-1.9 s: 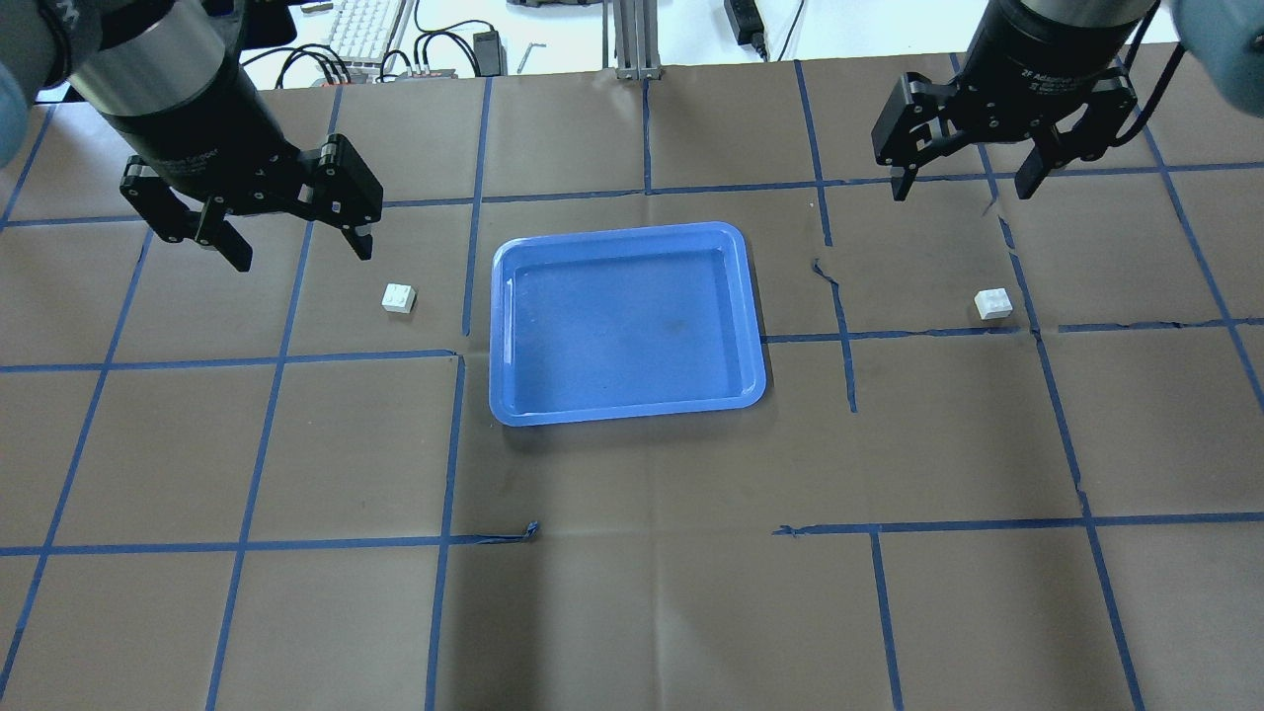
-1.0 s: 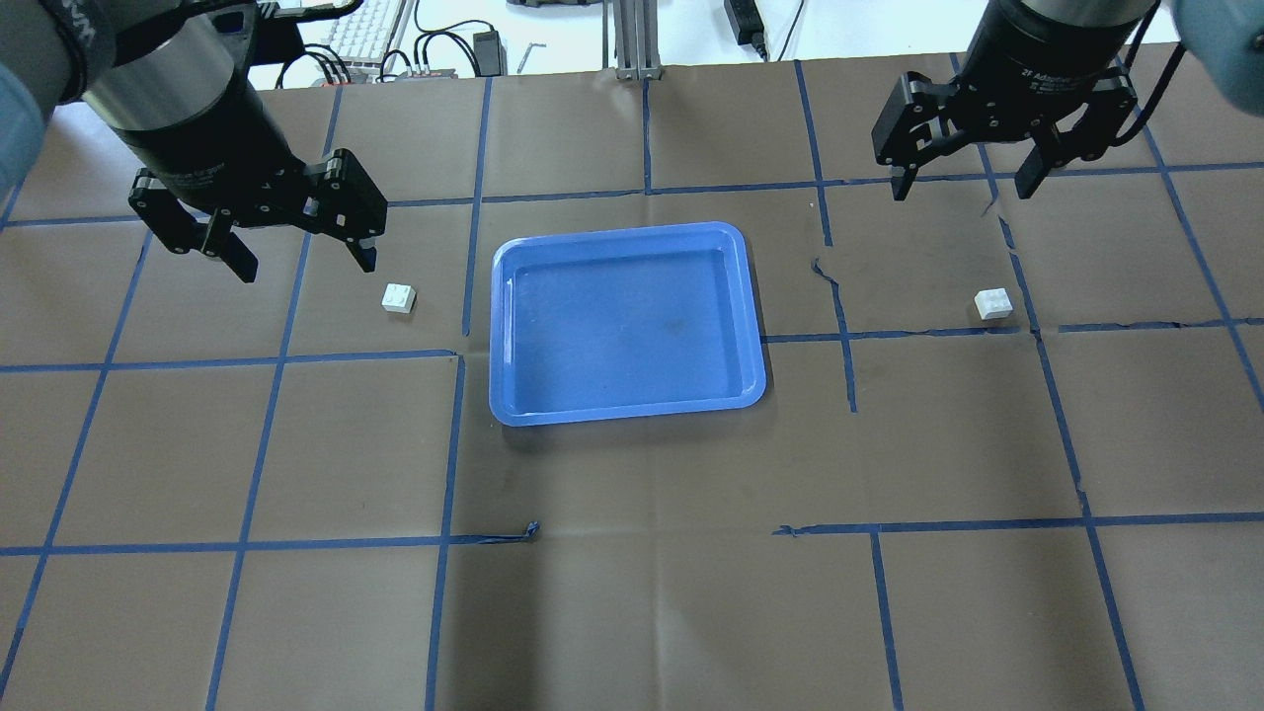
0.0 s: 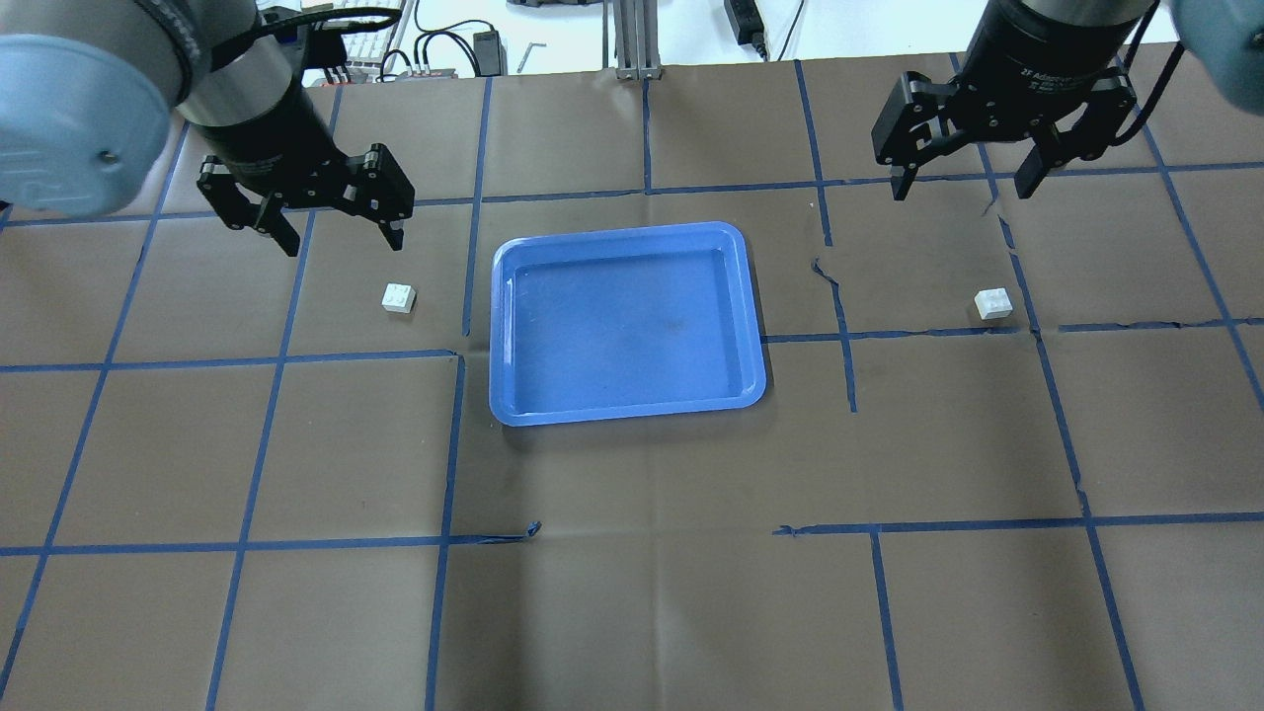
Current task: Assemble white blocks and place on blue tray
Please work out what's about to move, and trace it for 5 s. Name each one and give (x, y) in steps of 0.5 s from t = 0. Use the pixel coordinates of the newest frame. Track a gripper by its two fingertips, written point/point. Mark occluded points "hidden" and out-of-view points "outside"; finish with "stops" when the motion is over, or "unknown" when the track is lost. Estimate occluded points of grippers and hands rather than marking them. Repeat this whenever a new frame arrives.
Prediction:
small white block: (399, 298) (399, 298) (399, 298) (399, 298) (400, 297) (403, 293) (413, 287) (487, 287) (556, 305) (589, 326) (604, 336)
robot's left gripper: (321, 238)/(405, 233) (355, 239)/(424, 241) (371, 254)/(435, 261) (377, 291)/(437, 298) (382, 298)/(436, 304) (396, 297)/(421, 300) (410, 283)/(433, 288) (491, 280)/(511, 295) (545, 295)/(553, 317) (582, 319)/(584, 342) (603, 324)/(604, 348)
robot's right gripper: (901, 192)/(1015, 191) (901, 190)/(1015, 188) (908, 194)/(1013, 170) (920, 205)/(987, 147) (948, 181)/(966, 103) (971, 168)/(957, 94) (1005, 187)/(979, 120) (1057, 260)/(1028, 196) (1063, 337)/(1033, 272) (1053, 332)/(1025, 268) (1038, 333)/(1014, 272)

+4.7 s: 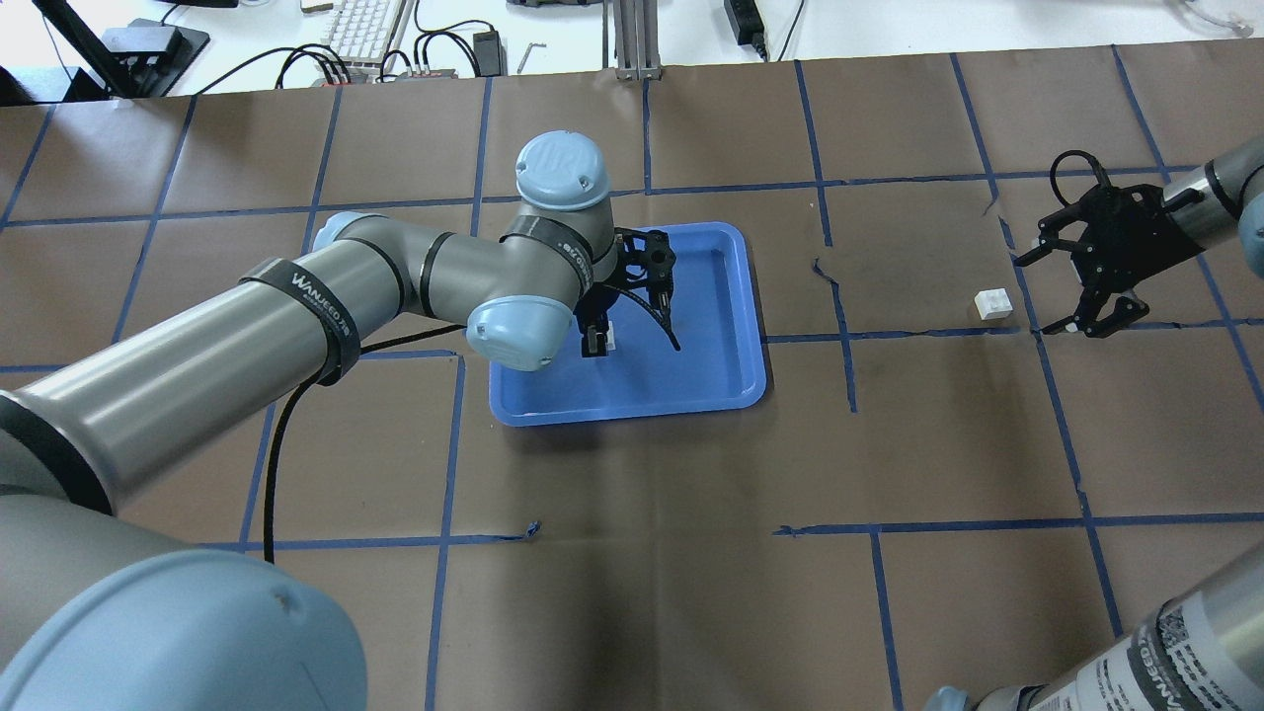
small white block: (991, 304) (991, 304) (991, 304) (993, 298) (996, 289) (983, 271) (904, 239) (759, 248) (673, 288) (649, 320) (643, 328)
robot's left gripper: (595, 325)/(596, 348) (606, 314)/(607, 355) (601, 278)/(603, 342) (556, 251)/(565, 322) (448, 231)/(477, 305) (371, 222)/(443, 268) (347, 240)/(440, 261) (328, 247)/(427, 260) (305, 243)/(407, 249) stops
robot's right gripper: (1046, 328)/(1021, 265) (1028, 338)/(1005, 278) (1010, 333)/(990, 274) (1004, 330)/(988, 281) (999, 314)/(991, 291) (996, 282)/(988, 257) (896, 245)/(888, 218) (744, 257)/(740, 231) (664, 306)/(664, 280) (647, 329)/(647, 305) (642, 340)/(642, 315)

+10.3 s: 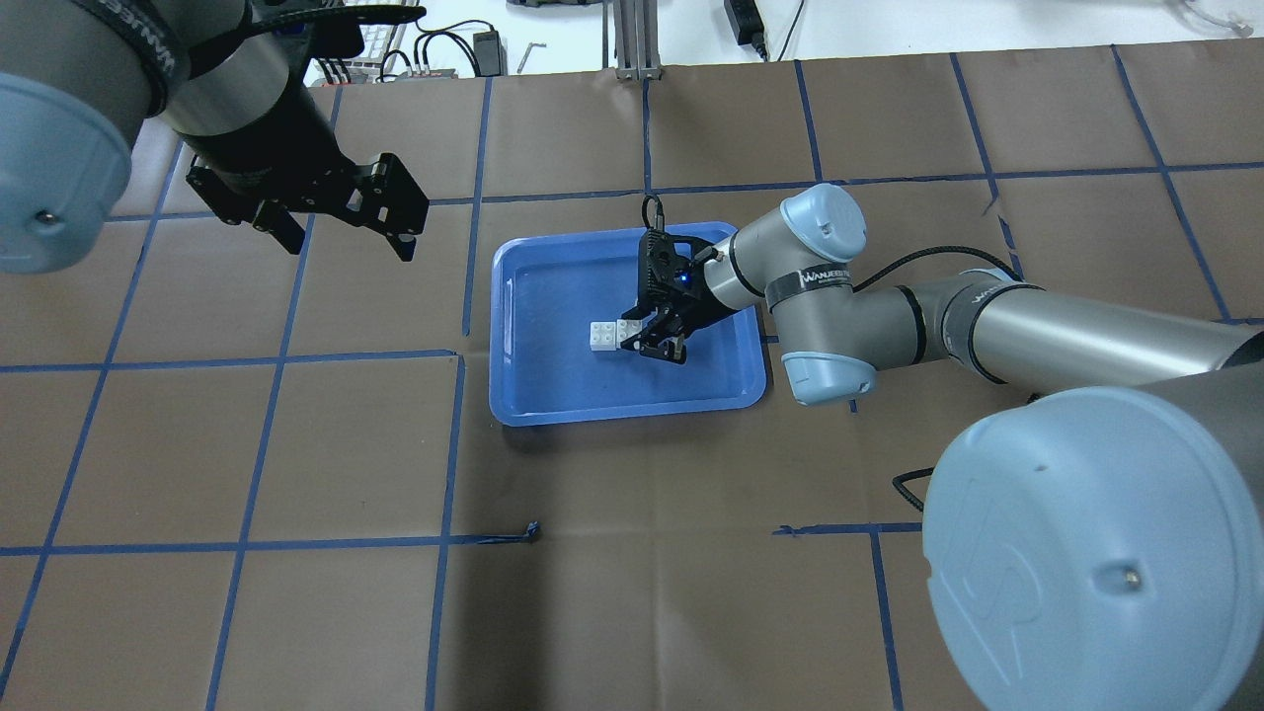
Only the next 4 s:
robot's right gripper: (627, 344)/(628, 320) (626, 344)/(627, 319) (627, 348)/(628, 314) (628, 349)/(630, 310) (649, 340)/(655, 279) (712, 325)/(730, 265) (799, 281)/(838, 225) (858, 227)/(931, 189) (911, 180)/(1012, 154)

